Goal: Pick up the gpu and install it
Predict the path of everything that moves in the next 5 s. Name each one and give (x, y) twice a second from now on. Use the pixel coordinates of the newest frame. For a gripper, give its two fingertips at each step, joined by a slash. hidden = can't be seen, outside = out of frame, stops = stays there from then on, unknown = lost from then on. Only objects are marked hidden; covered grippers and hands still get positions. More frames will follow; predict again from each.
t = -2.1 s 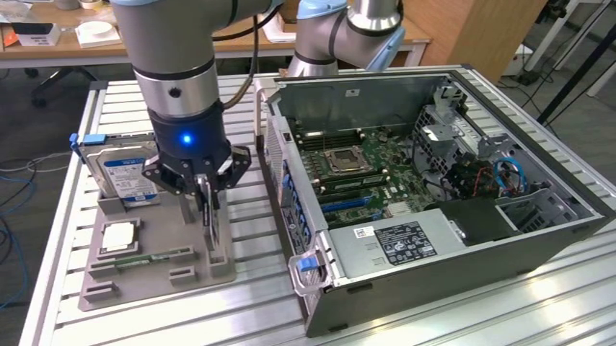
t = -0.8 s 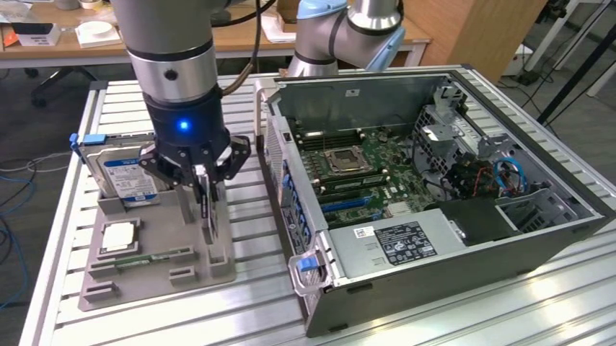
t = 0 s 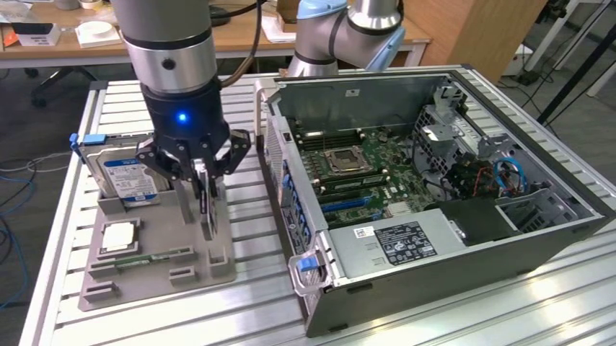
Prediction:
graphics card: (207, 200) (207, 199) (207, 199) (207, 198) (206, 197) (206, 196) (206, 194) (206, 193) (205, 191) (205, 189) (204, 184)
black two-finger gripper: (197, 198)/(215, 196) (197, 197)/(215, 196) (197, 197)/(215, 195) (197, 196)/(214, 194) (197, 195)/(214, 193) (196, 194)/(214, 192) (196, 193)/(214, 191) (196, 191)/(213, 189) (196, 189)/(213, 187) (195, 186)/(213, 185) (194, 181)/(212, 179)

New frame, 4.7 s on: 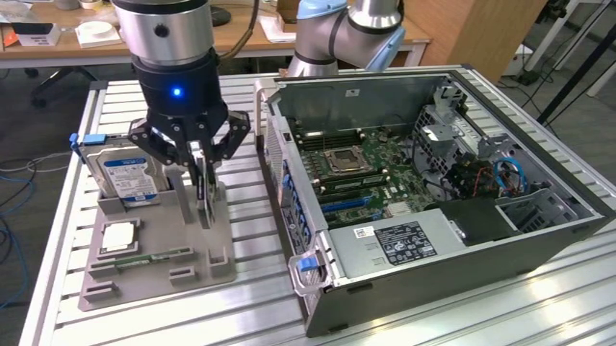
graphics card: (204, 187) (203, 182) (202, 177) (202, 175) (202, 174) (201, 173) (201, 172) (201, 170) stops
black two-finger gripper: (194, 185)/(213, 183) (194, 179)/(212, 177) (192, 175)/(211, 173) (192, 173)/(211, 171) (192, 172)/(210, 170) (192, 171)/(210, 169) (191, 169)/(210, 167) (191, 167)/(210, 165) stops

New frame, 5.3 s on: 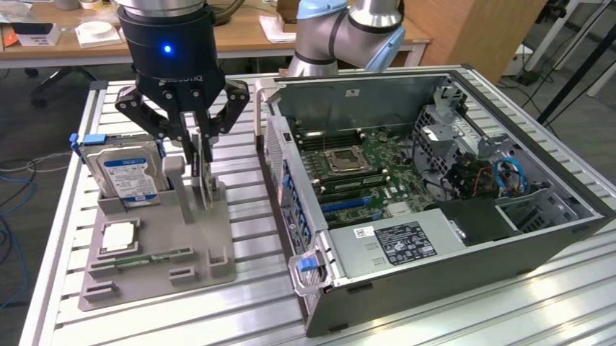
graphics card: (200, 165) (200, 165) (200, 165) (200, 164) (199, 162) (199, 159) (198, 156) (197, 154) (195, 141) (192, 128) (190, 116)
black two-finger gripper: (190, 162)/(209, 161) (190, 162)/(209, 161) (190, 162)/(209, 160) (190, 161)/(209, 160) (189, 159)/(208, 157) (188, 156)/(208, 154) (187, 154)/(207, 152) (187, 151)/(207, 149) (184, 138)/(205, 136) (181, 126)/(203, 124) (178, 113)/(201, 111)

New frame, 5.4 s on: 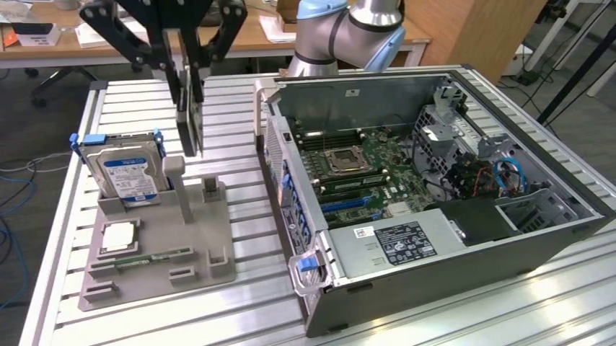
graphics card: (188, 106) (186, 95) (186, 89) (189, 87) (209, 89) (230, 90) (249, 92) (267, 94) (285, 96) (296, 97) (299, 97)
black two-finger gripper: (176, 103)/(199, 101) (173, 91)/(197, 89) (174, 85)/(198, 83) (177, 84)/(200, 82) (197, 84)/(220, 82) (217, 85)/(240, 83) (236, 87)/(258, 85) (254, 89)/(275, 87) (272, 92)/(293, 90) (284, 93)/(304, 91) (286, 93)/(307, 91)

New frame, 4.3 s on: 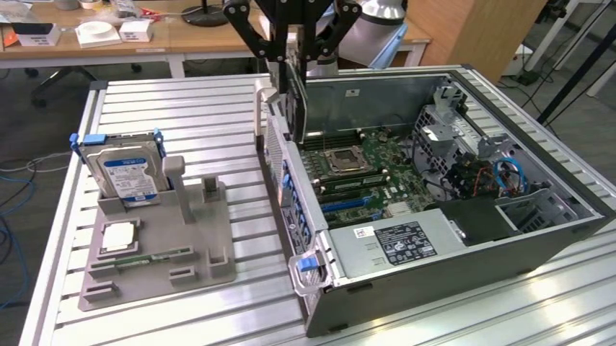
graphics card: (295, 97) (298, 97) (301, 97) (304, 97) (308, 97) (311, 97) (315, 97) (318, 97) (320, 96) stops
black two-finger gripper: (283, 93)/(303, 91) (285, 93)/(306, 91) (288, 93)/(309, 91) (292, 93)/(313, 91) (296, 93)/(316, 91) (299, 93)/(320, 91) (303, 92)/(322, 90) (305, 92)/(325, 90) (308, 92)/(328, 90) stops

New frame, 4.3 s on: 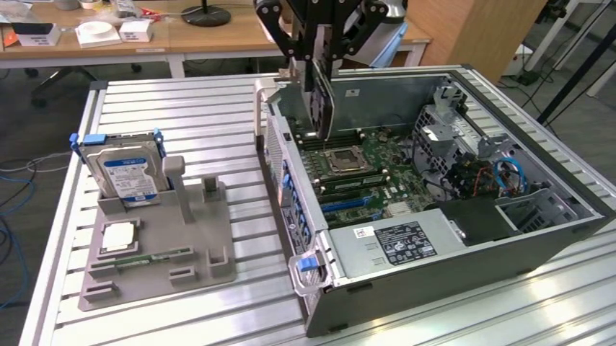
graphics card: (321, 96) (323, 96) (325, 96) (327, 95) (328, 95) (331, 95) (332, 95) (333, 95) stops
black two-finger gripper: (309, 91)/(329, 89) (311, 91)/(331, 89) (312, 91)/(333, 89) (314, 91)/(334, 89) (316, 91)/(336, 89) (318, 91)/(337, 89) (320, 91)/(339, 89) (321, 90)/(341, 88) stops

